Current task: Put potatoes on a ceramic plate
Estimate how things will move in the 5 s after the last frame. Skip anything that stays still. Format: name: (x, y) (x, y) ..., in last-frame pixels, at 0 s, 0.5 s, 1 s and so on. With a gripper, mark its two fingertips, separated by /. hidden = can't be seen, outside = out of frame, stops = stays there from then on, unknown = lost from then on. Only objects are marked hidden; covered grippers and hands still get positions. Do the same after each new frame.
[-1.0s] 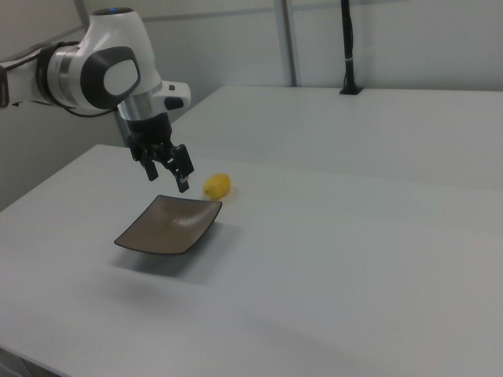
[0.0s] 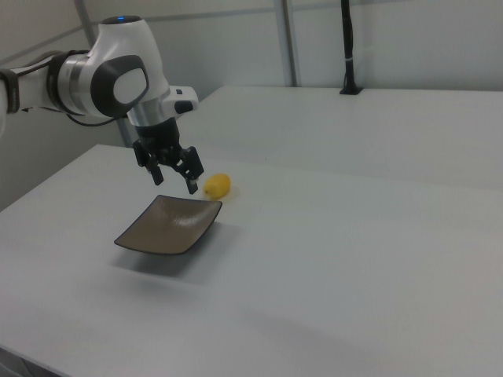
yellow potato: (217, 186) (217, 186) (217, 186) (217, 186) (217, 186) (217, 186) (217, 186) (218, 187) (217, 175) (216, 161) (207, 170)
gripper: (193, 192)/(162, 184) (205, 182)/(175, 172) (228, 171)/(199, 162) (225, 162)/(202, 149) (231, 174)/(210, 161) (230, 182)/(209, 169) (228, 188)/(207, 175) (228, 187)/(212, 178) (228, 186)/(214, 178) (232, 162)/(217, 154) (215, 164)/(200, 155)

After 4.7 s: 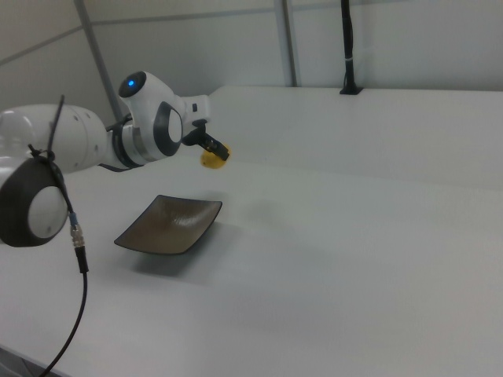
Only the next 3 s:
yellow potato: (215, 156) (201, 178) (187, 198) (174, 215) (165, 227) stops
gripper: (226, 157)/(211, 149) (209, 175)/(194, 167) (204, 195)/(186, 186) (205, 196)/(183, 185) (198, 209)/(173, 201) (192, 208)/(163, 203) (196, 199)/(165, 190)

